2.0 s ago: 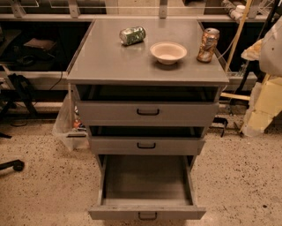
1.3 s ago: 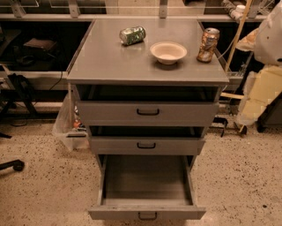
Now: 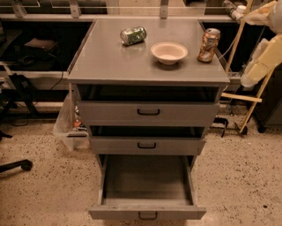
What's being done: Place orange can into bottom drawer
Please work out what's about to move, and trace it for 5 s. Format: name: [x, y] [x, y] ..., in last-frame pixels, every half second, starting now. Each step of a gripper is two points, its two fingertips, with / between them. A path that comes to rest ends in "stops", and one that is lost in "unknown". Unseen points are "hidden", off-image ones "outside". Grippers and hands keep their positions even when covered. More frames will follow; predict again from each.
robot gripper: [245, 84]/[244, 19] [233, 70]/[238, 19] [231, 49]/[243, 16] [231, 32]/[247, 15] [225, 31]/[236, 21] [221, 30]/[232, 22] [215, 32]/[227, 25] [202, 38]/[214, 29] [189, 43]/[201, 33] [189, 40]/[200, 32] [189, 37]/[198, 32]

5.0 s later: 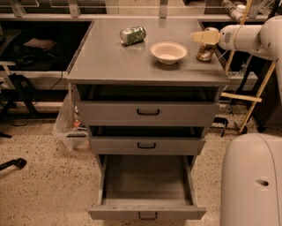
orange can: [208, 45] [206, 45] [205, 45] [212, 46] [246, 36] [274, 24] [279, 19] [269, 44] [259, 80] [243, 112] [213, 135]
robot gripper: [189, 37]/[198, 32] [192, 37]/[199, 32] [194, 36]/[199, 31] [204, 36]/[208, 31] outside outside outside outside outside [236, 101]/[250, 96] [205, 128]/[220, 124]

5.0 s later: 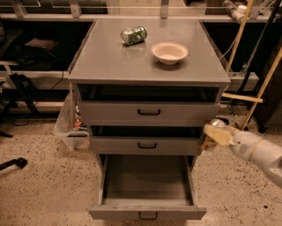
orange can: [213, 135] [199, 147] [201, 147] [183, 151] [175, 160] [170, 164] [162, 173] [160, 175] [159, 177] [158, 182] [159, 185]
robot gripper: [205, 128]/[220, 124] [192, 140]/[207, 137] [194, 141]/[209, 137] [176, 147]/[191, 143] [167, 157]/[183, 153] [162, 162]/[177, 157] [155, 171]/[169, 166] [153, 173]/[167, 168] [152, 175]/[165, 170] [151, 179]/[164, 175] [152, 181]/[164, 177]

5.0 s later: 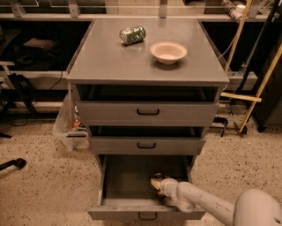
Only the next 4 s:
orange can: [159, 185] [159, 185] [159, 185] [158, 183] [154, 178] [149, 173] [144, 170] [146, 171] [149, 171]
robot gripper: [152, 181]/[164, 177] [151, 181]/[164, 177] [151, 181]/[164, 177] [152, 181]/[167, 176] [155, 182]/[178, 176] [158, 183]/[188, 175] [176, 179]/[215, 174] [182, 179]/[222, 173] [188, 179]/[229, 173]

